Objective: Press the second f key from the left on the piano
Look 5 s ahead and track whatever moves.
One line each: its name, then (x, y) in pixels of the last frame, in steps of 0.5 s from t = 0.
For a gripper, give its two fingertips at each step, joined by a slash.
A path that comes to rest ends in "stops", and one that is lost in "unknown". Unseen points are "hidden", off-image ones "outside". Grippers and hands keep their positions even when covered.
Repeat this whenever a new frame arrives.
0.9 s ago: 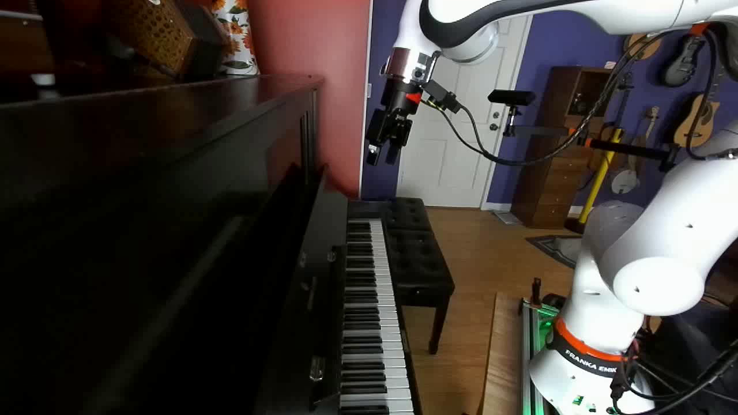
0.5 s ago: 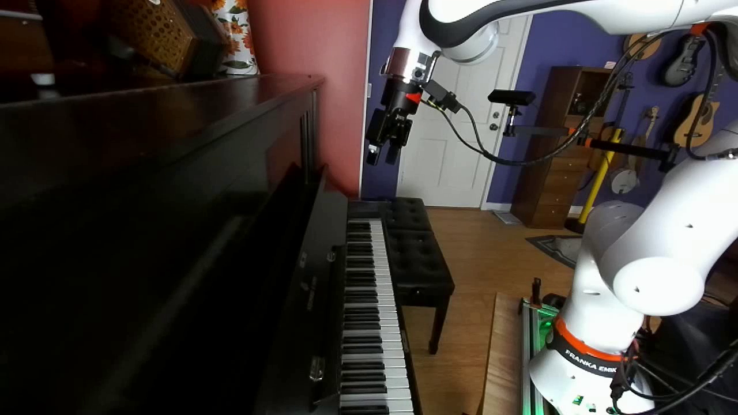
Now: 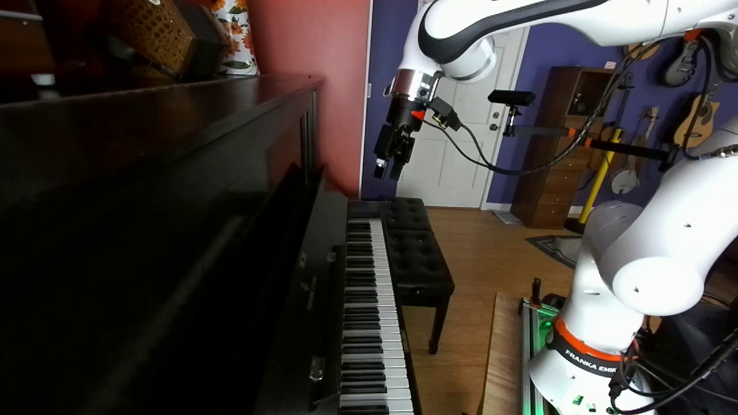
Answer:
gripper: (394, 180)/(379, 178) (414, 220)/(404, 220) (414, 220)/(404, 220) (427, 220)/(417, 226) (441, 224)/(436, 235) (439, 228)/(434, 240) (423, 230)/(420, 243) (404, 239)/(401, 252) (391, 246)/(389, 256) (385, 252)/(385, 254) (381, 256)/(381, 256)

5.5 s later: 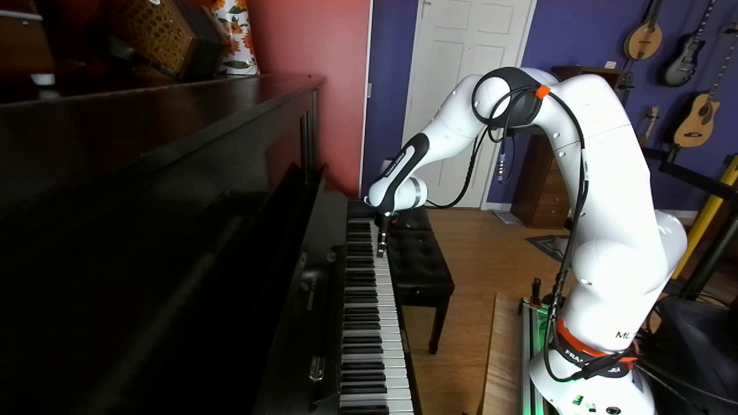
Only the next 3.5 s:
gripper: (380, 258)/(380, 258) (380, 260)/(380, 260) (380, 259)/(380, 260) (377, 258)/(377, 258) (373, 250)/(373, 251) (371, 238)/(370, 247) (373, 219)/(369, 232) (377, 205)/(374, 218)

